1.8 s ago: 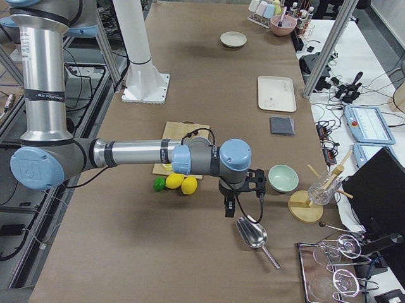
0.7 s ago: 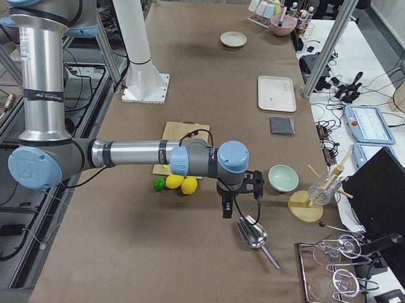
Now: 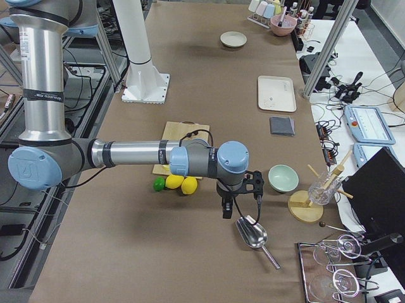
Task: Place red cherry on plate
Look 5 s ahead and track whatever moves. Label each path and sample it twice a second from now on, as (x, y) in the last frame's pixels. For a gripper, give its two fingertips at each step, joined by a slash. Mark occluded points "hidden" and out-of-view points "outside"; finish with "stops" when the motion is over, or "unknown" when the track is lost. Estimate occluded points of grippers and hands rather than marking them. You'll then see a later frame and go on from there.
robot's left gripper: outside outside outside outside outside outside outside/(238, 5) (241, 19)/(239, 24) (237, 28)/(235, 33) (234, 33)/(233, 36) (234, 33)/(234, 34)

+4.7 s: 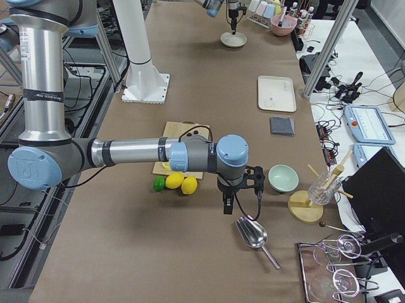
round cream plate: (234, 39) (241, 32) (247, 26) (242, 48) (233, 66) (222, 79) (214, 89) stops
robot's left gripper: (234, 34)/(233, 35) (237, 30)/(236, 30) (246, 21)/(246, 21) (243, 38)/(244, 39) (227, 65)/(227, 65) (213, 79)/(213, 80) (213, 80)/(213, 80) (226, 67)/(228, 70) (241, 52)/(243, 57) (248, 45)/(249, 51) (247, 45)/(248, 51)
robot's right gripper: (228, 187)/(228, 210) (229, 186)/(228, 209) (229, 185)/(229, 208) (231, 178)/(232, 200) (232, 173)/(233, 195) (235, 144)/(235, 163) (233, 124)/(232, 142) (224, 121)/(223, 137) (209, 115)/(209, 130) (194, 119)/(196, 132) (194, 122)/(196, 135)

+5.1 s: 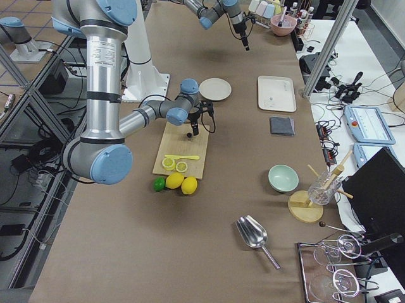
pair of dark red cherries: (192, 134) (195, 129) (198, 125) (201, 120) (207, 105) (214, 89) (214, 88) (214, 88) hidden hidden (214, 88)
robot's left gripper: (247, 45)/(248, 51) (246, 45)/(247, 51) (246, 46)/(247, 52) (250, 42)/(251, 48) (253, 29)/(253, 36) (254, 14)/(253, 21) (253, 9)/(253, 16) (252, 6)/(252, 12) outside/(251, 1) outside outside
robot's right gripper: (194, 123)/(196, 136) (195, 128)/(197, 136) (197, 131)/(198, 133) (204, 119)/(205, 121) (211, 96)/(211, 99) (218, 86)/(218, 88) (217, 85)/(218, 87) (220, 75)/(222, 83) (234, 81)/(236, 91) (241, 126)/(245, 140) (235, 176)/(235, 197)

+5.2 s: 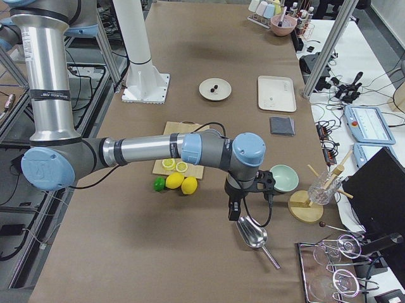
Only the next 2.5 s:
robot's right gripper: (231, 193)/(231, 217) (224, 206)/(222, 231) (221, 213)/(218, 239) stops

